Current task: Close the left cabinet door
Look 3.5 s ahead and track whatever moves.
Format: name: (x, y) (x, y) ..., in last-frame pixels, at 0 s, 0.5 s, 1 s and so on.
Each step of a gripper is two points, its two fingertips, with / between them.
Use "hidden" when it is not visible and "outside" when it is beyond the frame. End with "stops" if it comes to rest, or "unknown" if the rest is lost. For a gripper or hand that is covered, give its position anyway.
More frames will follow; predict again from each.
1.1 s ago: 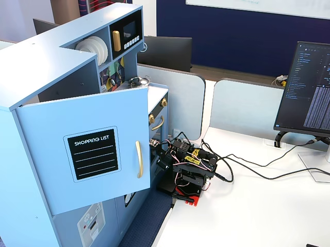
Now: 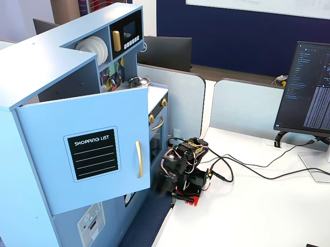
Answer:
light blue cabinet door with shopping list: (91, 149) (91, 149) (91, 148) (86, 143) (67, 134) stops
black robot gripper: (151, 193)/(157, 198) (166, 213)/(173, 217) (143, 212)/(151, 217) (118, 196)/(124, 202) (93, 161)/(95, 167) (130, 171)/(132, 175) (145, 171)/(147, 174) (154, 171)/(156, 174)

